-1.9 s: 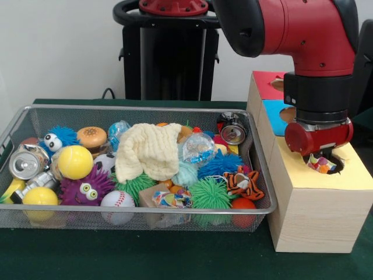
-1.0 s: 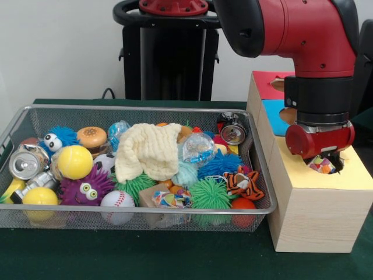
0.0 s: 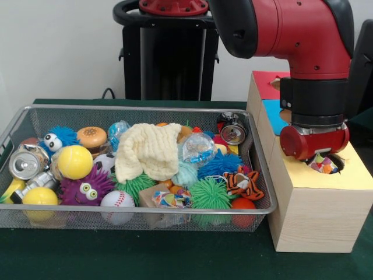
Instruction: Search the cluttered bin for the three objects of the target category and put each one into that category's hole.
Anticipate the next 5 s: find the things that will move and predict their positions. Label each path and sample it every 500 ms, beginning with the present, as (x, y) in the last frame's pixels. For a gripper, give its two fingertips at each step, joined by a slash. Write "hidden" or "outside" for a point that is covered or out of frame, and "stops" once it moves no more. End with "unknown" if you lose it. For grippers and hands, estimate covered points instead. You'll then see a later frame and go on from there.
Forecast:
gripper: (312, 193)/(312, 193) (312, 193)/(312, 193) (314, 188)/(314, 188) (317, 178)/(317, 178) (319, 175)/(319, 175) (320, 172)/(320, 172) (321, 168)/(321, 168) (334, 162)/(314, 166) (335, 161)/(315, 165) (335, 161)/(316, 165) (343, 141)/(322, 144)

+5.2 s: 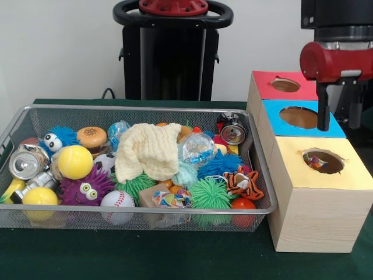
gripper: (350, 123)/(327, 125) (345, 113)/(321, 115) (324, 127)/(300, 128) (320, 131)/(295, 132) (295, 128)/(268, 128) (224, 123)/(195, 121) (202, 123)/(173, 120) (189, 125)/(161, 123) (169, 139)/(141, 137) (179, 156)/(154, 156) (191, 166)/(166, 166)

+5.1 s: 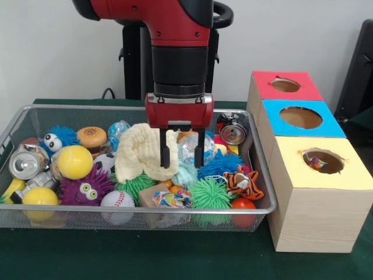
gripper: (193, 166)/(168, 167) (196, 168)/(171, 169) (195, 176)/(170, 177) (194, 183)/(169, 184) (195, 183)/(169, 184) (197, 185)/(172, 186) (197, 190)/(173, 191) (179, 192)/(156, 192) (174, 193)/(150, 193) (179, 196)/(155, 197) (180, 205)/(156, 207)

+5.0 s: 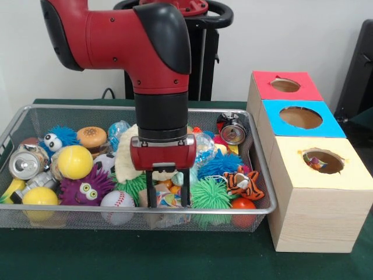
gripper: (180, 206)/(156, 208) (183, 208)/(163, 210) (177, 210)/(177, 210) (178, 210)/(178, 210) (195, 208)/(172, 211) (195, 208)/(171, 211) (186, 207)/(163, 210) (184, 206)/(160, 208) (195, 208)/(172, 212) (196, 214)/(173, 217) (182, 214)/(160, 216)

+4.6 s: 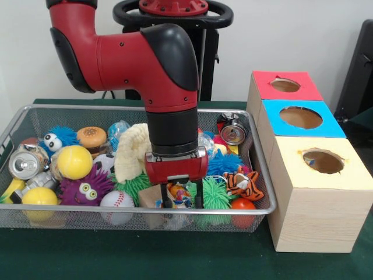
multicolored candy wrapper: (177, 204) (167, 204) (165, 204) (165, 204) stops
gripper: (196, 214)/(173, 217) (183, 214)/(160, 216) (172, 215)/(161, 217) (167, 216)/(167, 216) (172, 206)/(172, 206) (184, 176)/(184, 176) (186, 158)/(186, 158) (183, 168)/(183, 168) (195, 171)/(171, 173) (195, 172)/(171, 175) (195, 180)/(172, 183)

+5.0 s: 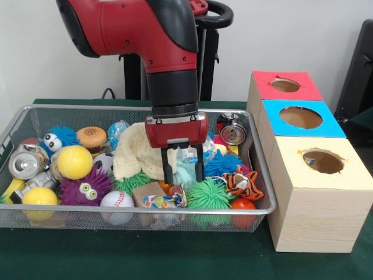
gripper: (196, 181)/(173, 184) (195, 186)/(173, 189) (180, 183)/(157, 184) (168, 181)/(146, 181) (168, 190)/(145, 191) (168, 190)/(146, 191) (172, 190)/(150, 191) (195, 193)/(173, 195) (193, 199)/(170, 201) (178, 207)/(155, 209) (175, 219)/(152, 220)

